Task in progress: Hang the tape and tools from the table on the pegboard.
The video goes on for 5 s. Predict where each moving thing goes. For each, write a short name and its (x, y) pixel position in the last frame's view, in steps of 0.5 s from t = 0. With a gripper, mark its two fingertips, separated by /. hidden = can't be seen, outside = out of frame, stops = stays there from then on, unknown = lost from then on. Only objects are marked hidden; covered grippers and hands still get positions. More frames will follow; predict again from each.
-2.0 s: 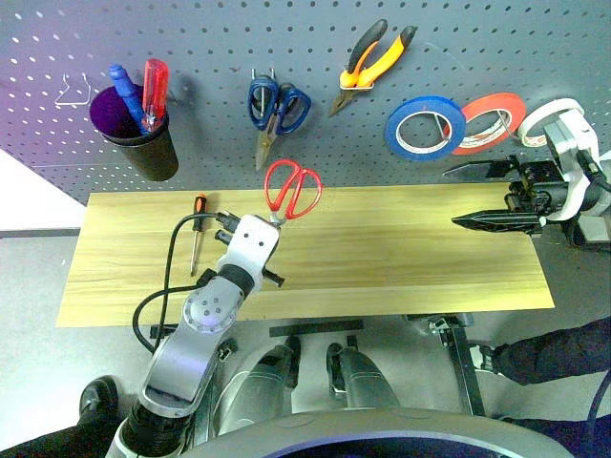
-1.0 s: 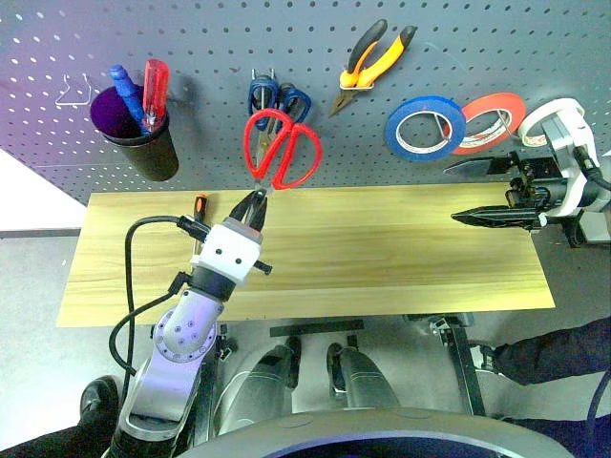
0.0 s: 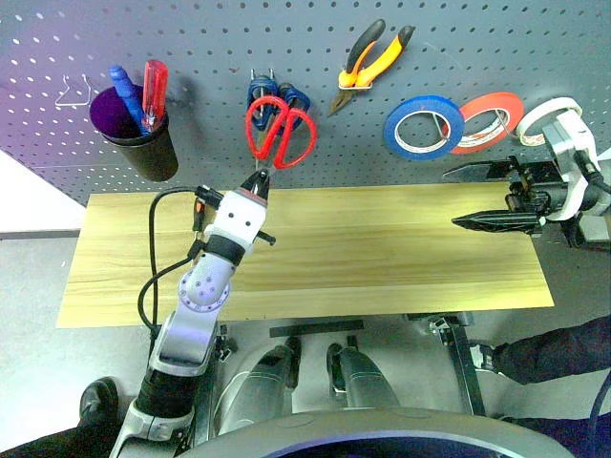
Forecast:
red-handled scissors: (277, 141) (270, 125) stops
orange and black screwdriver: (198, 229) (198, 229) (198, 229) (198, 229) (198, 229) (198, 229) (198, 229) (198, 230) (199, 236) (200, 256) (212, 259)
left gripper: (262, 168)/(268, 171) (257, 150)/(263, 152) (243, 153)/(284, 173) (232, 165)/(273, 190) (189, 213)/(233, 226) (173, 220)/(220, 226) (170, 219)/(217, 220) (179, 219)/(217, 219) (196, 222)/(206, 222) (198, 241)/(207, 242) (211, 245)/(221, 248)
right gripper: (451, 220)/(441, 175) (451, 232)/(436, 183) (462, 223)/(445, 174) (488, 193)/(461, 138) (482, 193)/(457, 138) (473, 196)/(448, 143) (465, 203)/(442, 150) (461, 210)/(439, 157) (460, 209)/(440, 157) (461, 207)/(441, 156) (461, 198)/(443, 148)

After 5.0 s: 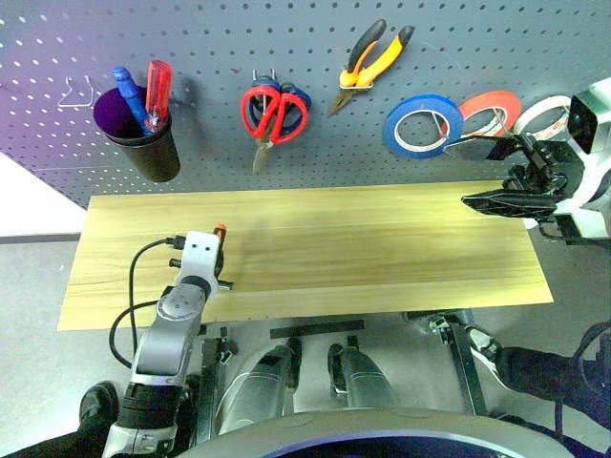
red-handled scissors: (272, 121) (273, 122) (276, 122) (278, 121) (283, 121) (284, 121) (286, 121) (284, 122) stops
orange and black screwdriver: (212, 259) (221, 216) (208, 143) (194, 70) hidden hidden (146, 57) (143, 86) (146, 101) (149, 115) (157, 124)
left gripper: (211, 245)/(221, 248) (220, 205)/(231, 209) (203, 125)/(219, 129) (187, 45)/(208, 48) (167, 10)/(188, 11) (153, 2)/(174, 3) (136, 20)/(157, 26) (128, 70)/(153, 79) (115, 76)/(157, 86) (102, 83)/(161, 93) (105, 69)/(180, 83)
right gripper: (461, 198)/(443, 148) (457, 199)/(440, 150) (456, 196)/(439, 146) (456, 192)/(437, 143) (477, 172)/(457, 124) (489, 167)/(468, 118) (494, 169)/(472, 120) (493, 171)/(471, 122) (490, 174)/(468, 125) (487, 176)/(465, 129) (482, 178)/(461, 131)

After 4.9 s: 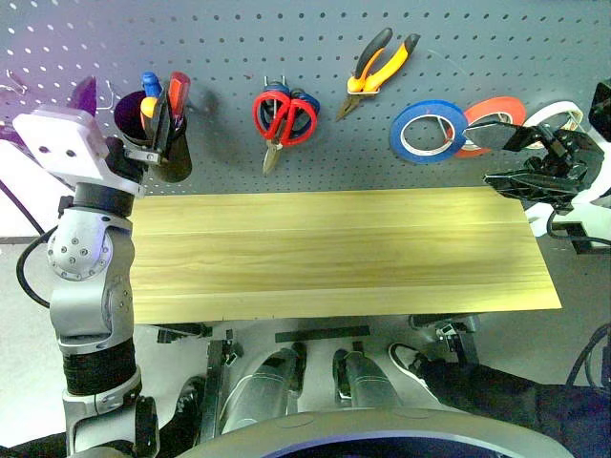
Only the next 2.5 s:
red-handled scissors: (283, 126) (284, 126) (283, 126) (284, 127) (283, 133) (285, 140)
orange and black screwdriver: (154, 124) (169, 122) (166, 123) (170, 123) (174, 128) (181, 135)
left gripper: (93, 76)/(167, 86) (157, 40)/(232, 72) (262, 141)/(305, 177) (268, 202)/(300, 230) (259, 198)/(293, 222) (222, 196)/(262, 205)
right gripper: (483, 178)/(462, 132) (478, 177)/(458, 131) (473, 186)/(453, 138) (444, 219)/(427, 171) (385, 210)/(389, 173) (359, 198)/(377, 187)

